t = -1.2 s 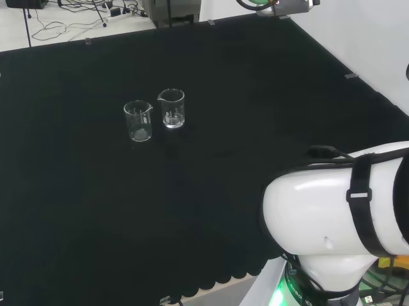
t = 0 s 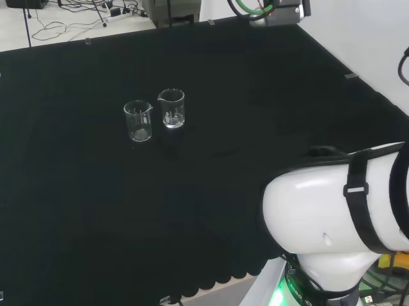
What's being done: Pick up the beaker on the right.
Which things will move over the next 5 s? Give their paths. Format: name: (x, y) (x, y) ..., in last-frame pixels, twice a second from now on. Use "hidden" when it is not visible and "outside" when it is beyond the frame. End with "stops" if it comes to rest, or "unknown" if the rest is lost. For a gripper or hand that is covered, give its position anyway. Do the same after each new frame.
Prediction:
robot's hand: outside outside (216, 20) (219, 49) (205, 48) (197, 70) (183, 79) (179, 86) (172, 89) (170, 91) (173, 99)

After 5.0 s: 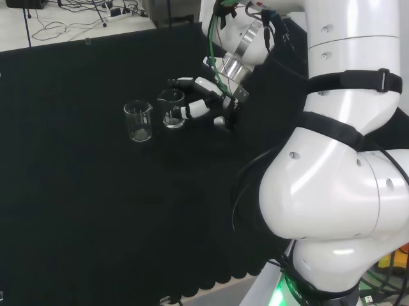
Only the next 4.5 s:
glass beaker with clear liquid: (172, 108) (172, 108) (172, 108) (172, 108) (172, 108) (172, 109) (171, 109) (172, 105) (174, 96) (177, 92)
robot's hand: (173, 99) (173, 99) (170, 99) (171, 101) (170, 101) (168, 99) (167, 102) (167, 95) (169, 89) (171, 86)

